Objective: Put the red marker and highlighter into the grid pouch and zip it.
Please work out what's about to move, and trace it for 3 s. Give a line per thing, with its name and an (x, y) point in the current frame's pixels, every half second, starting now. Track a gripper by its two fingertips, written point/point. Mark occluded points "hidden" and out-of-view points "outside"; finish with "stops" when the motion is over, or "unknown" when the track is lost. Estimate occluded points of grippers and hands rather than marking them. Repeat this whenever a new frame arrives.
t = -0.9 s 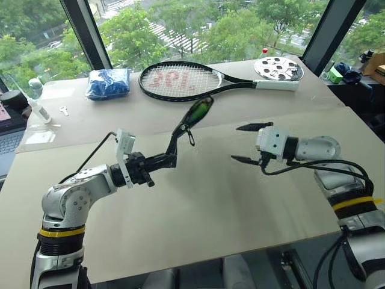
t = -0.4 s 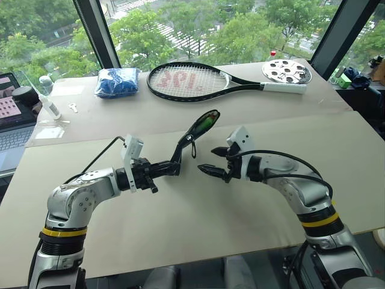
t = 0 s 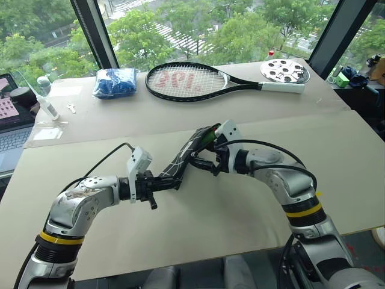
black grid pouch: (188, 154) (191, 150) (197, 156) (200, 159) (212, 168) (218, 174) (218, 174)
left gripper: (180, 181)/(180, 184) (180, 172)/(180, 175) (177, 173)/(178, 176) (178, 175)/(179, 178) (184, 177)/(185, 184) (173, 176)/(179, 195) (124, 172)/(138, 184)
right gripper: (202, 146)/(189, 159) (192, 157)/(191, 159) (230, 151)/(229, 154) (253, 157)/(249, 164) (278, 162)/(273, 172) (280, 160)/(273, 171) (291, 157)/(282, 165)

